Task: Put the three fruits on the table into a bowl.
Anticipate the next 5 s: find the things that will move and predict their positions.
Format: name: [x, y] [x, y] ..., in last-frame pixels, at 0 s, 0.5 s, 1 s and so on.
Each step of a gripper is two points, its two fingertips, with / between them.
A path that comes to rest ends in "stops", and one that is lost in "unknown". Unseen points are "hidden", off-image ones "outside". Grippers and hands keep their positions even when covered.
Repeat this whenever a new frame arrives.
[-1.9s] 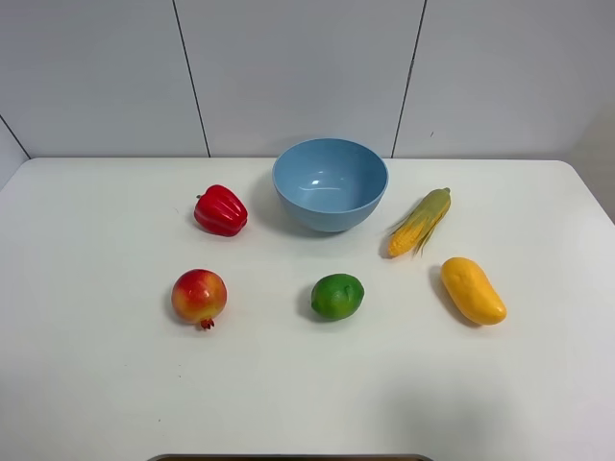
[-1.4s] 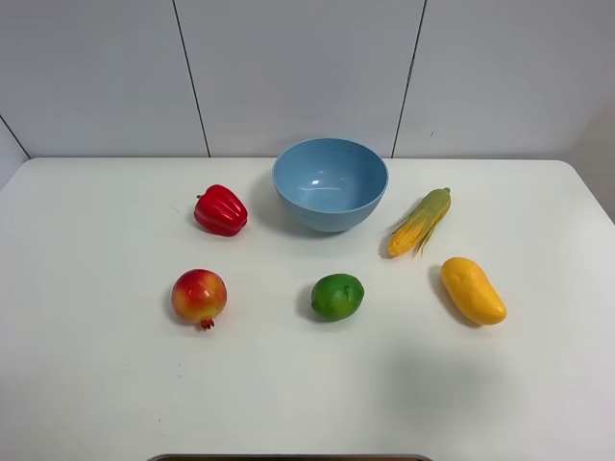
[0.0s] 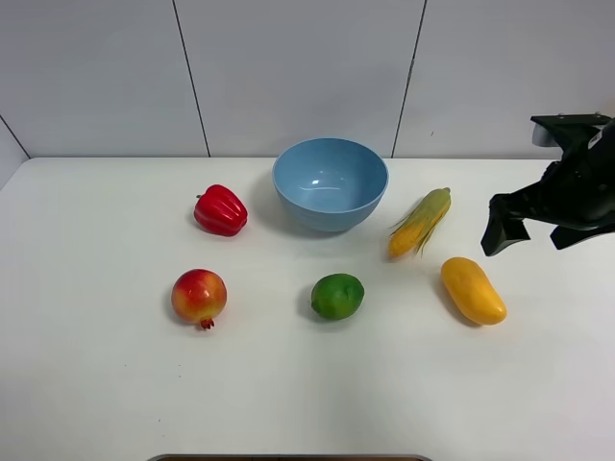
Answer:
yellow mango: [473, 291] [473, 291] [473, 291] [473, 291] [474, 292] [476, 292] [479, 292] [480, 283] [481, 248] [444, 160] [379, 119]
right gripper: [486, 254]/[556, 247] [466, 273]/[529, 267] [454, 289]/[512, 282] [446, 299]/[501, 291] [447, 301]/[497, 293] [449, 301]/[494, 293] [452, 301]/[492, 292] [453, 291]/[494, 283] [453, 254]/[496, 247] [416, 167]/[461, 159] [353, 129]/[395, 119]

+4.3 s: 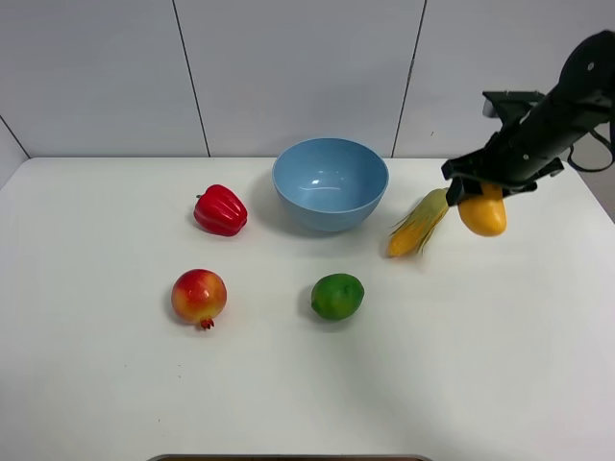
yellow mango: [479, 200] [401, 109] [353, 137] [342, 165] [323, 190] [318, 198] stops
right gripper: [451, 205]/[495, 199] [372, 120]/[418, 109] [330, 148]/[368, 137] [326, 166]/[365, 155] [323, 168]/[364, 156] [334, 159]/[378, 145] [355, 153]/[387, 133] [353, 170]/[370, 143] [353, 252]/[363, 215] [354, 289]/[360, 250] [348, 310]/[353, 271]

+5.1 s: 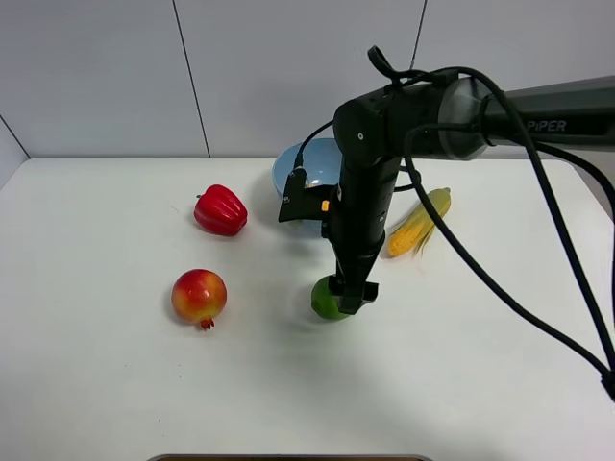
green lime: [337, 297] [337, 297] [337, 297] [337, 297] [337, 297] [337, 297] [337, 297] [337, 295] [336, 296] [334, 297] [335, 277]
right gripper: [347, 313]/[352, 274] [337, 320]/[344, 281] [328, 328]/[337, 288] [328, 327]/[336, 287] [331, 328]/[338, 287] [333, 332]/[340, 289] [335, 333]/[340, 290] [335, 325]/[339, 290] [332, 325]/[337, 291] [331, 325]/[336, 292] [330, 307]/[337, 272]

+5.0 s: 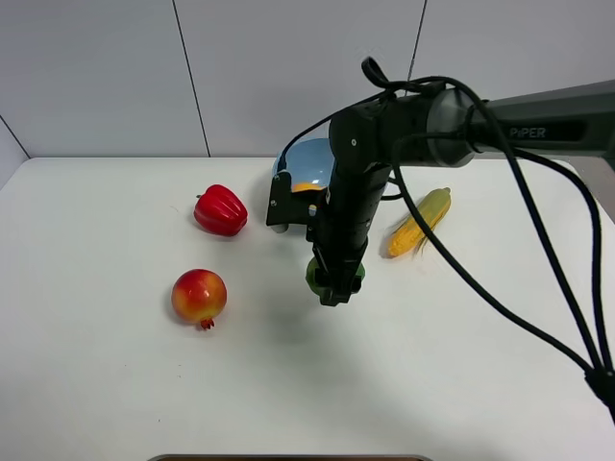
green lime: [335, 275] [335, 216] [357, 166] [345, 174] [334, 182] [327, 186] stops
right gripper: [330, 305]/[337, 270] [324, 245]/[338, 212] [341, 192]/[360, 163] [329, 194]/[350, 168] [324, 183]/[345, 160] [333, 160]/[356, 138] [350, 137]/[373, 115] outside outside outside outside

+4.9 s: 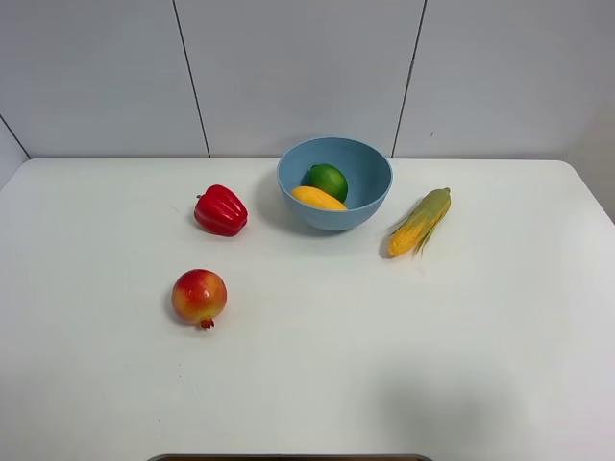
left gripper: outside outside outside outside outside outside [50, 205]/[132, 206] [130, 241]/[210, 242] [145, 263]/[222, 266] [150, 274]/[225, 278] [157, 286]/[229, 292]

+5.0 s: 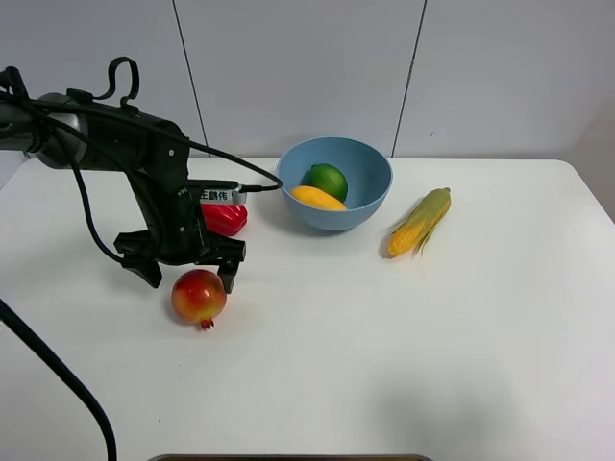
red-yellow pomegranate: [199, 297] [199, 297] [199, 297] [195, 298] [192, 298] [190, 275] [196, 237] [202, 217] [232, 164] [266, 128] [297, 144]
left gripper: [157, 286]/[229, 292] [160, 298]/[229, 305] [163, 307]/[231, 315] [170, 308]/[224, 316] [167, 308]/[221, 316] [165, 283]/[224, 291] [169, 245]/[232, 251] [175, 225]/[238, 231] [207, 170]/[268, 174] [242, 132]/[298, 133] [276, 149]/[325, 150]

